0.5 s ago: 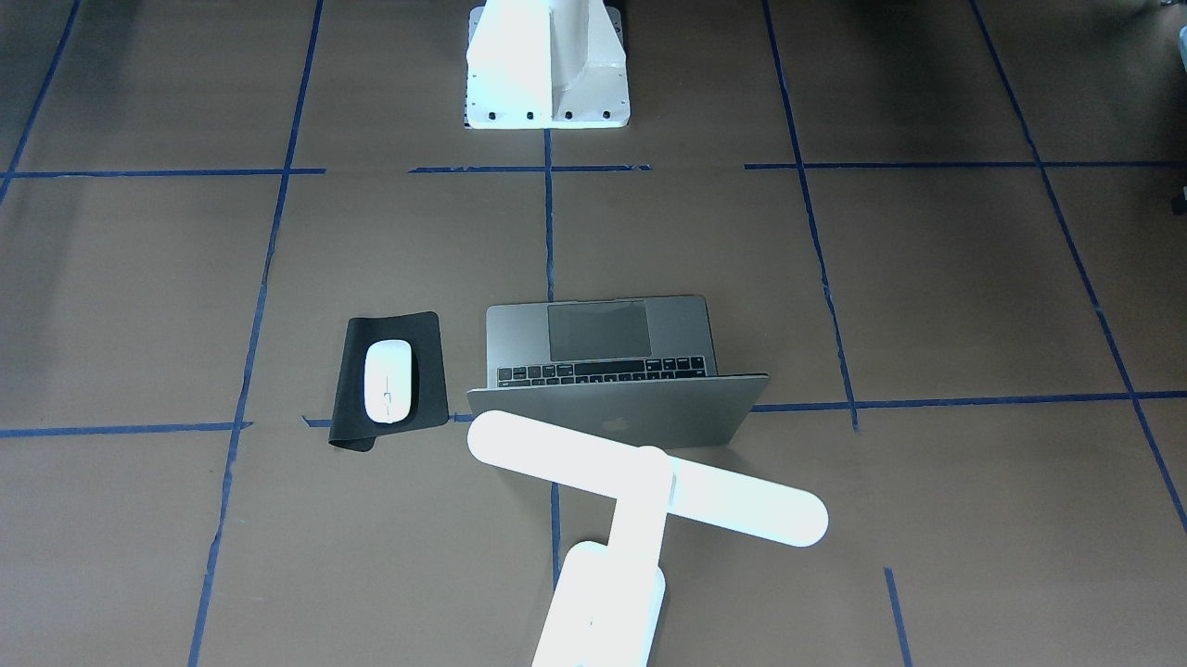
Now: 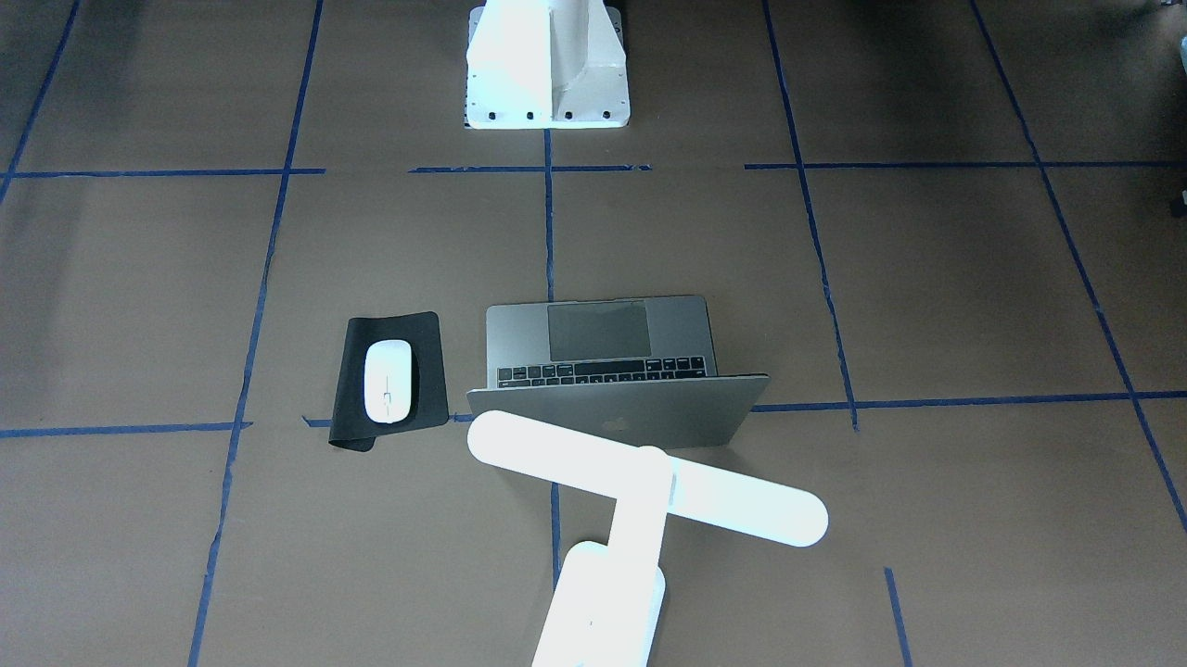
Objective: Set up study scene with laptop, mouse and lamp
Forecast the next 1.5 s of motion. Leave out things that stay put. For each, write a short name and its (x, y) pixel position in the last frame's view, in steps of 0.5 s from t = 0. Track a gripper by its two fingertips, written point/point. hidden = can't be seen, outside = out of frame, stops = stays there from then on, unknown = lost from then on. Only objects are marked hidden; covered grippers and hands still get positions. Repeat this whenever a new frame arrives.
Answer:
robot's left gripper: outside/(1175, 213) outside/(1179, 212) outside outside

